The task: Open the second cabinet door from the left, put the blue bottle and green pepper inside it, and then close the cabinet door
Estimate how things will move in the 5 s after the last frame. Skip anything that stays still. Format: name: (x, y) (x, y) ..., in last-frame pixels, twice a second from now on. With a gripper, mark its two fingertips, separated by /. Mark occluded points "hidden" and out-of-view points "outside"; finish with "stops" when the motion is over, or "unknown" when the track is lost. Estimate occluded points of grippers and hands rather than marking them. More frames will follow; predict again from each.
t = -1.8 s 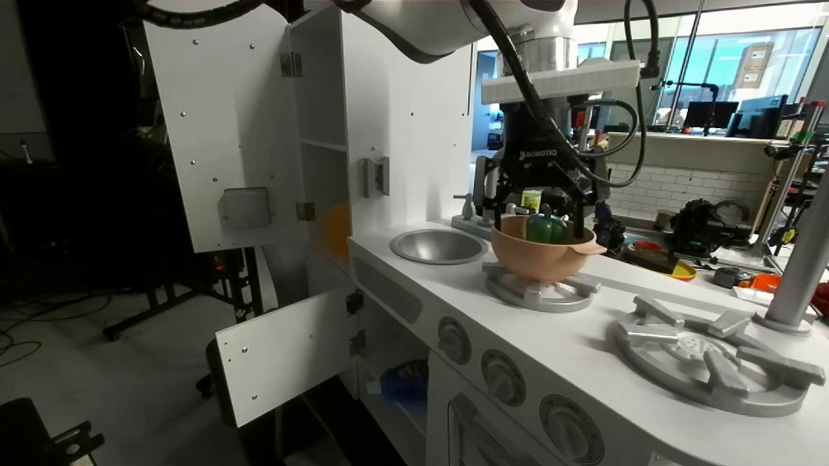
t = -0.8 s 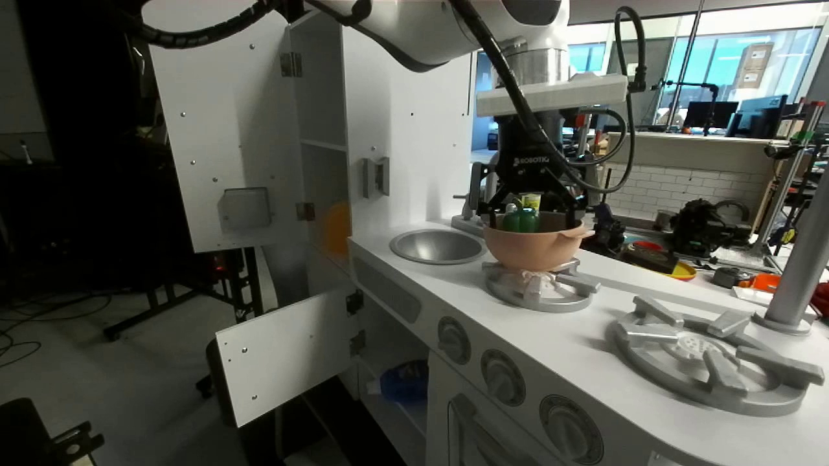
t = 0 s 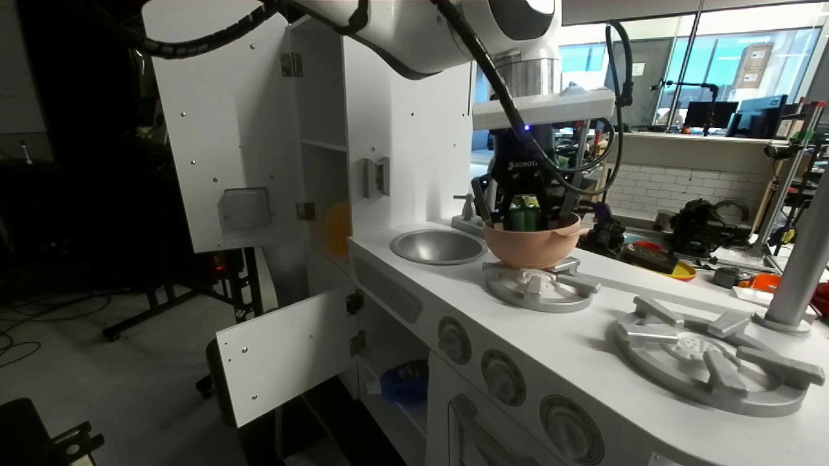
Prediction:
green bell pepper: (523, 227) (533, 227) (561, 229) (582, 205) (564, 152) (516, 103) (457, 63) (351, 59) (240, 110) (151, 189) (110, 271)
peach toy pot: (531, 239) (541, 242) (560, 250) (567, 250) stops
gripper: (543, 248)/(513, 249) (553, 252)/(521, 253) (575, 259)/(541, 260) (612, 229)/(575, 232) (587, 181)/(554, 186) (547, 114)/(517, 119) (476, 92)/(442, 85) (366, 90)/(322, 66) (254, 142)/(201, 111) (152, 221)/(83, 192) (127, 328)/(50, 321)

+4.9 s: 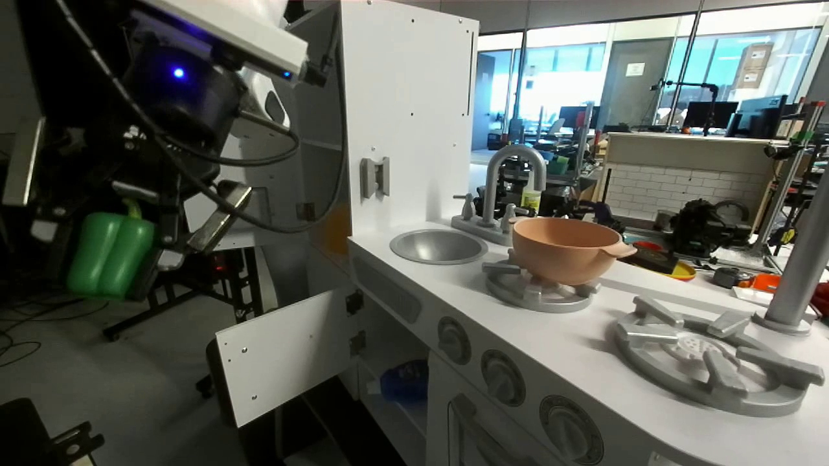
green bell pepper: (110, 254) (110, 319) (142, 332) (176, 341) (233, 353) (280, 361) (311, 374) (328, 393) (336, 407) (343, 409) (363, 390)
gripper: (135, 299)/(59, 286) (141, 363)/(73, 365) (189, 356)/(140, 360) (210, 371)/(173, 370) (253, 384)/(224, 380) (314, 380)/(291, 376) (331, 389)/(311, 385) (351, 416)/(332, 411) (357, 425)/(340, 421) (363, 422)/(347, 418) (378, 399)/(363, 394)

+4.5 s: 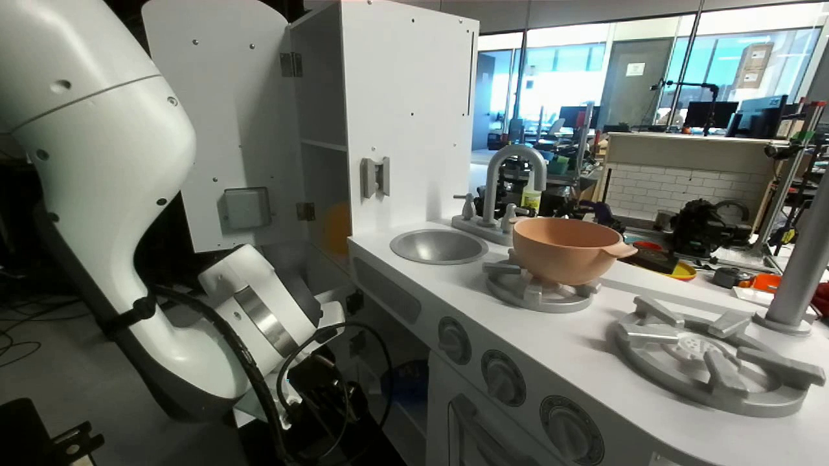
green bell pepper: (343, 409) (364, 388) hidden hidden hidden hidden hidden hidden hidden hidden hidden
white arched cabinet door: (229, 126) (229, 126) (229, 126) (229, 126) (232, 125) (235, 124) (240, 122) (251, 121) (263, 119) stops
gripper: (364, 422)/(348, 417) (380, 397)/(365, 392) (393, 382)/(379, 377) (397, 373)/(383, 368) (404, 376)/(391, 371) (420, 367)/(407, 363) (422, 363)/(408, 359) (429, 357)/(416, 353) (432, 355)/(409, 348) (433, 355)/(405, 346) (424, 361)/(393, 353)

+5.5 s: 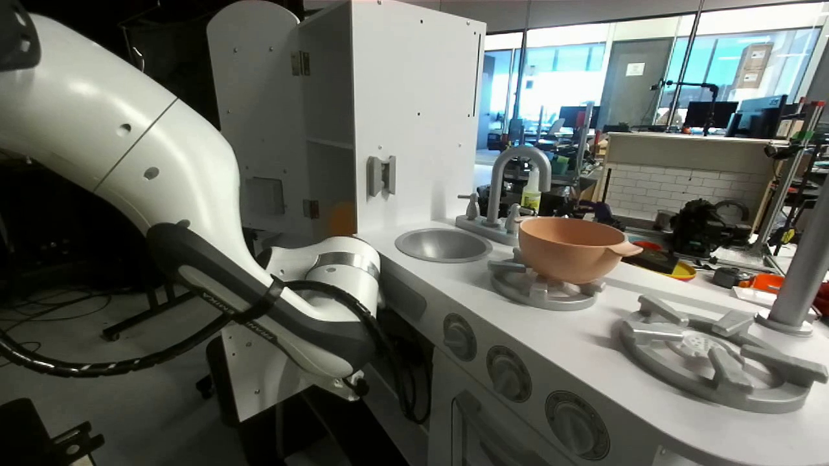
gripper: (418, 360)/(386, 352) (405, 356)/(370, 350) (373, 347)/(332, 345) (357, 295)/(311, 305) (317, 230)/(275, 246) (292, 236)/(253, 249) (298, 254)/(259, 266) (285, 269)/(245, 281) (280, 277)/(241, 288) (274, 276)/(234, 288) (230, 270)/(179, 283)

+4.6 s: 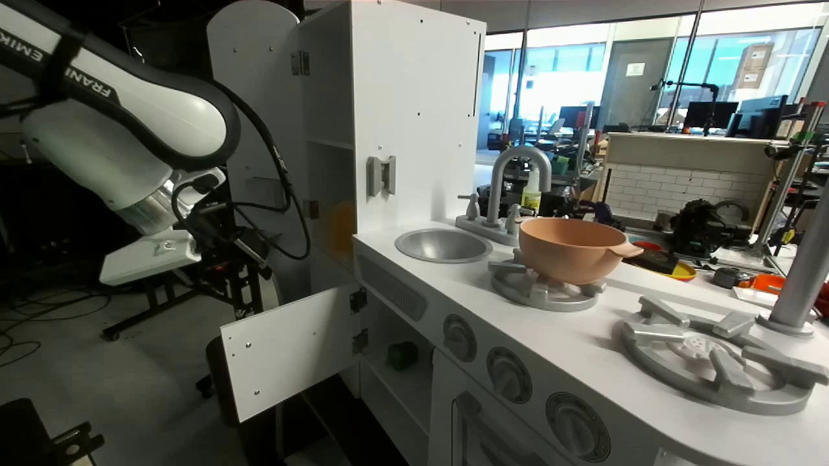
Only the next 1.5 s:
gripper: (268, 275)/(227, 287) (219, 270)/(166, 285) (198, 235)/(136, 254) (215, 135)/(152, 161)

